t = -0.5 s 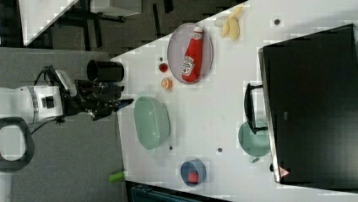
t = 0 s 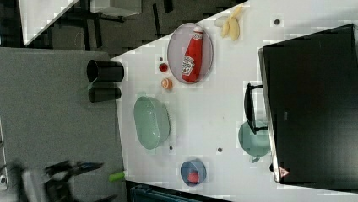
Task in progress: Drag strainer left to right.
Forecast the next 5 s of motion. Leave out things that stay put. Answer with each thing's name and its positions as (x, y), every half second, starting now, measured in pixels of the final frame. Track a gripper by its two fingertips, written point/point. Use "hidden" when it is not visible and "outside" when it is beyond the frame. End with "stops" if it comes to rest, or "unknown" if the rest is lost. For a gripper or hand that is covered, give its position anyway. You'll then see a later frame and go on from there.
green oval strainer: (152, 122) (152, 122) (152, 122) (152, 122) (152, 122) (153, 122) (154, 122) (158, 124) (165, 124) (174, 122) (184, 119)
black robot gripper: (103, 165)/(117, 196) (112, 153)/(123, 178) (121, 141)/(130, 160) (133, 131)/(139, 148) (151, 125)/(154, 144) (157, 120)/(160, 140) (159, 115)/(161, 136) (162, 114)/(166, 137) (170, 112)/(174, 137) (180, 109)/(184, 135) (192, 106)/(195, 132)

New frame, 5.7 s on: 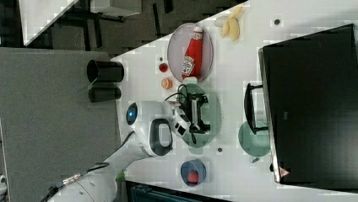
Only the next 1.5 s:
green oval strainer: (198, 116) (206, 116) (213, 116) (213, 116)
black robot gripper: (208, 101)/(210, 128) (217, 99)/(220, 126) (224, 98)/(228, 125) (214, 105)/(224, 126)

